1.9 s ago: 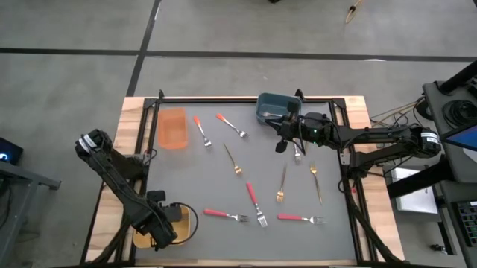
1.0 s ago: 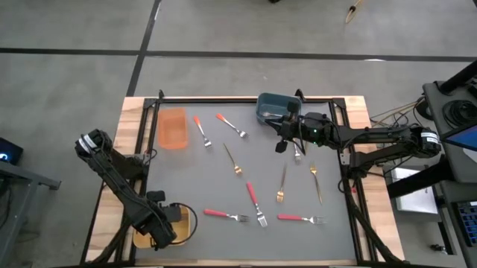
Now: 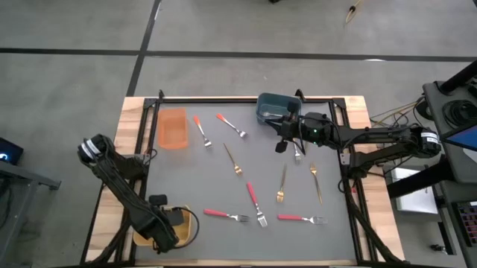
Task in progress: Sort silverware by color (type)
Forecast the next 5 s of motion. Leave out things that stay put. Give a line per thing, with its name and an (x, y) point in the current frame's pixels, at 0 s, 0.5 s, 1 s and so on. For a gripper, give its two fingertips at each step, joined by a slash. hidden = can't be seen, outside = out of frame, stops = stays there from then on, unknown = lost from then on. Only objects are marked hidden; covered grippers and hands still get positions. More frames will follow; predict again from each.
robot's left gripper: (164, 223)/(164, 224) (166, 224)/(166, 225) (166, 223)/(166, 227) (165, 225)/(165, 230) (193, 187)/(194, 191) (207, 160)/(207, 164) (204, 140)/(205, 144) stops
robot's right gripper: (264, 120)/(264, 120) (264, 120)/(264, 120) (264, 120)/(264, 120) (264, 120)/(264, 120) (264, 126)/(264, 126) (261, 135)/(261, 134) (283, 149)/(283, 149) (290, 165)/(290, 165) (285, 172)/(285, 172) (284, 176)/(281, 170) (284, 184)/(279, 180)

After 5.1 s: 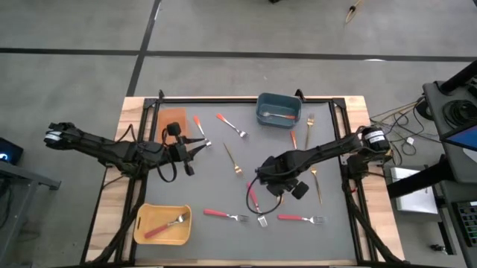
gold fork: (282, 184) (282, 184) (274, 177) (259, 165) (246, 153) (244, 144) (240, 141) (238, 140) (236, 138) (234, 135) (233, 135)
robot's left gripper: (205, 139)/(206, 143) (205, 139)/(206, 143) (205, 139)/(206, 143) (205, 138)/(207, 142) (208, 141)/(209, 144) (214, 143)/(215, 147) (215, 144)/(216, 148) (215, 144)/(216, 148) (215, 143)/(217, 148) (223, 142)/(227, 151) (227, 137)/(232, 145)
robot's right gripper: (284, 185)/(279, 181) (285, 186)/(281, 183) (279, 185)/(279, 185) (271, 175)/(271, 175) (246, 153)/(246, 153) (243, 142)/(244, 142) (238, 141)/(238, 141) (235, 140)/(235, 140) (235, 139)/(235, 139) (233, 135)/(233, 134) (231, 134)/(231, 134)

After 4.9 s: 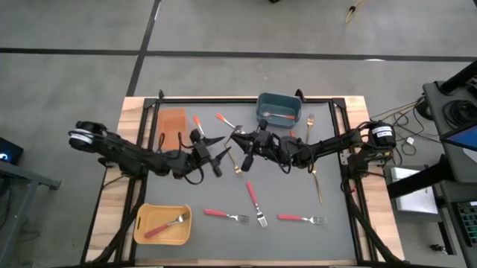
gold fork: (233, 135) (233, 135) (233, 138) (232, 143) (231, 147) (237, 140) (245, 132) (242, 135) (236, 136) (230, 136) (230, 136)
robot's left gripper: (226, 137)/(231, 146) (230, 140)/(232, 143) (233, 145)/(233, 145) (237, 157)/(237, 157) (237, 156)/(237, 158) (232, 148)/(234, 155) (226, 135)/(230, 142) (228, 130)/(232, 137) (229, 131)/(232, 138) (230, 134)/(230, 135) (230, 135)/(230, 135)
robot's right gripper: (231, 135)/(232, 134) (231, 134)/(231, 134) (230, 137)/(231, 136) (227, 152)/(228, 148) (227, 152)/(227, 152) (234, 143)/(234, 143) (246, 131)/(246, 131) (242, 133)/(242, 133) (228, 132)/(228, 132) stops

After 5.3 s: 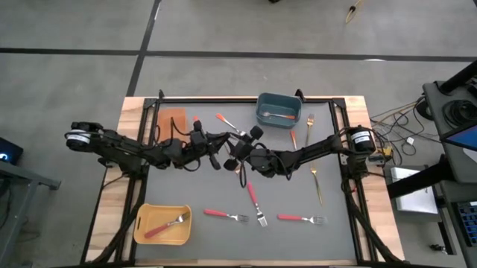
gold fork: (230, 136) (218, 129) (183, 121) (176, 123) (173, 125) (173, 127) (171, 130) (172, 131) (173, 131) stops
robot's left gripper: (230, 134)/(230, 134) (218, 123)/(218, 123) (186, 109)/(186, 109) (176, 104)/(176, 104) (175, 115)/(175, 115) (175, 116)/(175, 116) (176, 119)/(176, 119) (176, 120)/(176, 120) (176, 122)/(177, 122) (176, 122)/(177, 122) (179, 118)/(179, 119)
robot's right gripper: (226, 137)/(230, 132) (232, 132)/(238, 125) (248, 129)/(253, 121) (260, 127)/(264, 120) (267, 121)/(269, 116) (262, 123)/(264, 118) stops

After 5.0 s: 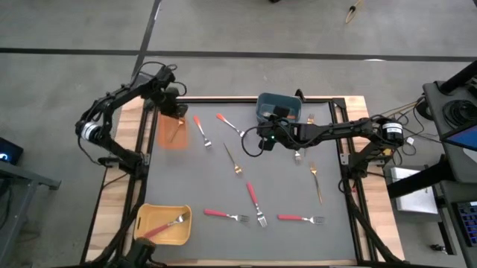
robot's left gripper: (179, 118)/(179, 119) (200, 114)/(200, 115) (209, 132)/(209, 133) (205, 126)/(206, 127) (203, 119)/(204, 121) (193, 91)/(193, 92) (184, 80)/(185, 81) (172, 70)/(173, 70) (171, 69)/(172, 70) (173, 71)/(174, 72) (183, 80)/(184, 81)
robot's right gripper: (262, 123)/(264, 118) (257, 131)/(260, 126) (247, 128)/(249, 124) (239, 112)/(241, 109) (235, 112)/(236, 110) (223, 107)/(224, 105) (228, 115)/(229, 113) (226, 117)/(228, 113) (229, 121)/(232, 115) (226, 127)/(229, 120) (227, 128)/(229, 123)

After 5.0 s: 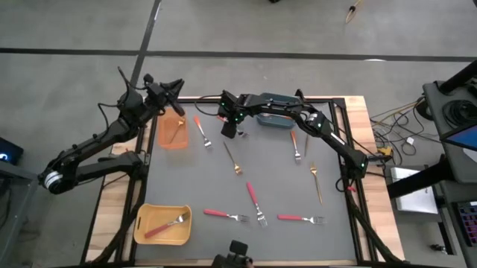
orange-handled fork: (231, 125) (232, 124) (233, 122) hidden hidden hidden hidden hidden hidden hidden (244, 136)
robot's left gripper: (183, 80)/(184, 81) (187, 86)/(188, 86) (192, 93)/(192, 94) (204, 110)/(205, 114) (213, 114)/(214, 121) (221, 112)/(222, 119) (230, 113)/(230, 120) (238, 119)/(237, 125) stops
robot's right gripper: (227, 128)/(229, 123) (226, 123)/(226, 123) (227, 123)/(227, 123) (235, 122)/(235, 122) (244, 115)/(244, 115) (245, 111)/(245, 111) (243, 111)/(243, 110) (243, 110)/(243, 110) (242, 110)/(242, 109) (243, 111)/(241, 108) (253, 110)/(254, 107)

